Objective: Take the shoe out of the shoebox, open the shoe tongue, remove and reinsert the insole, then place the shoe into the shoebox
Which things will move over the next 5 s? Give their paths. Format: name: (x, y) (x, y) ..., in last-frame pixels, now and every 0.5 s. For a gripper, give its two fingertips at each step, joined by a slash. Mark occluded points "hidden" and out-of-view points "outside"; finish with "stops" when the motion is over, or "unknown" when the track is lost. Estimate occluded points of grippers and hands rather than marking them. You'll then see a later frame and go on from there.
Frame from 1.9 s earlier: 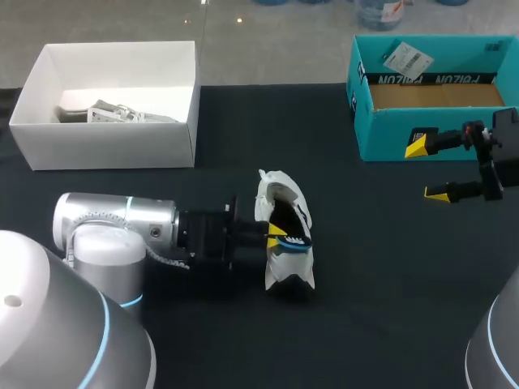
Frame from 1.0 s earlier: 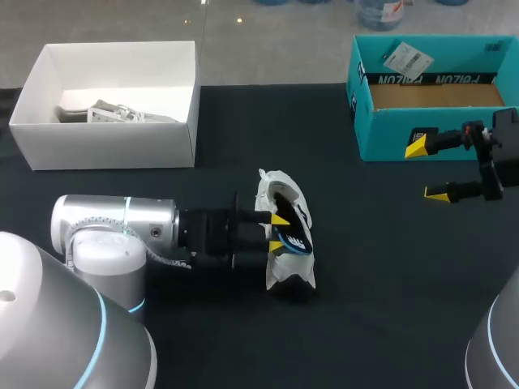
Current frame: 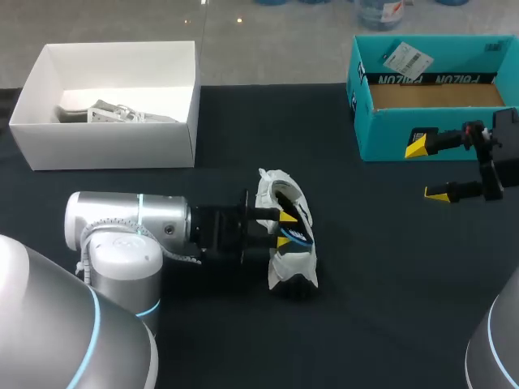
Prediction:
robot's left gripper: (295, 224)/(294, 235) (294, 232)/(293, 238) (293, 234)/(293, 237) (293, 217)/(291, 236) (285, 235)/(285, 237) (291, 243)/(291, 244) (287, 226)/(282, 246) (280, 242)/(280, 243) (268, 221)/(267, 222) (264, 212)/(263, 212) (266, 213)/(265, 213)

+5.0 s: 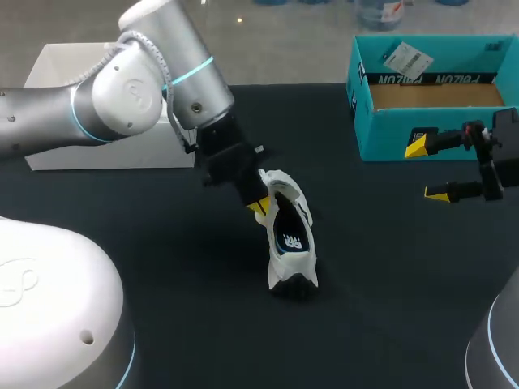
robot's left gripper: (266, 213)/(265, 213) (276, 224)/(276, 225) (286, 239)/(285, 239) (285, 244)/(285, 245) (292, 247)/(291, 248) (287, 257)/(287, 257) (294, 261)/(293, 261) (296, 256)/(295, 256) (297, 264)/(296, 264) (295, 243)/(295, 244) (297, 251)/(296, 251)

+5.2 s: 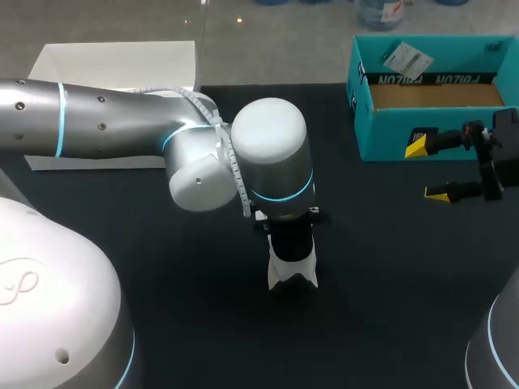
robot's left gripper: (298, 244)/(297, 244) (296, 230)/(295, 230) (291, 216)/(290, 216) (301, 219)/(275, 222) (306, 217)/(265, 223) (305, 197)/(268, 203) (287, 194)/(281, 195) (280, 213)/(279, 214) (282, 205)/(281, 205) (278, 198)/(277, 198) (268, 197)/(268, 198)

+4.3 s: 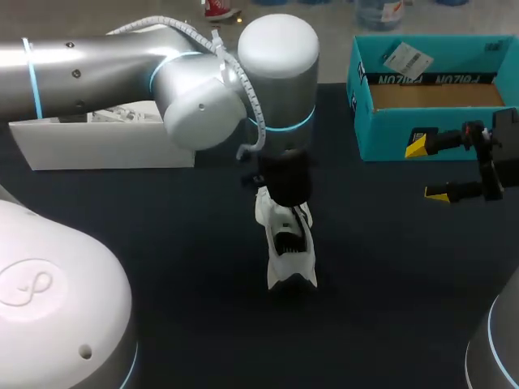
robot's left gripper: (281, 199)/(280, 200) (274, 196)/(274, 197) (265, 197)/(264, 197) (271, 201)/(271, 201) (276, 199)/(276, 200) (272, 209)/(273, 209) (274, 229)/(275, 234) (285, 232)/(288, 266) (298, 248)/(301, 288) (296, 257)/(300, 297) (294, 270)/(297, 291)

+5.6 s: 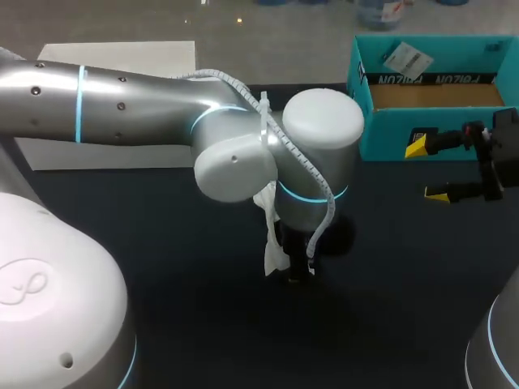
white and black sneaker: (285, 219) (281, 177) (289, 130) (287, 119) (287, 114) (247, 89) (204, 67) (167, 53) (144, 45) (131, 41) (109, 31)
black and blue insole: (285, 221) (282, 180) (289, 132) (288, 122) (288, 117) hidden hidden hidden hidden hidden hidden
robot's left gripper: (294, 273)/(295, 280) (292, 232)/(293, 238) (307, 183)/(309, 189) (308, 173)/(311, 179) (306, 168)/(309, 174) (259, 133)/(260, 138) (204, 106)/(204, 111) (160, 84)/(160, 88) (128, 74)/(128, 78) (126, 71)/(125, 74) (103, 61)/(102, 65)

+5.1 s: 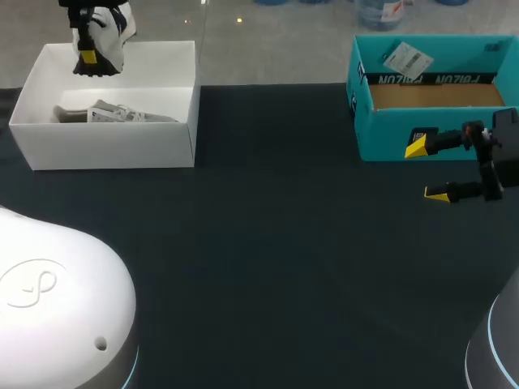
white and black sneaker: (103, 29) (80, 21) (79, 18) (82, 17) (89, 17) (99, 18) (102, 28) (106, 38) (109, 43) (111, 56) (114, 71)
robot's left gripper: (95, 60)/(94, 63) (67, 48)/(65, 52) (57, 44)/(54, 47) (57, 42)/(54, 45) (49, 35)/(44, 38) (45, 34)/(38, 35) (40, 34)/(33, 33) (44, 39)/(36, 39) (47, 41)/(40, 41) (50, 55)/(43, 55) (58, 69)/(52, 69)

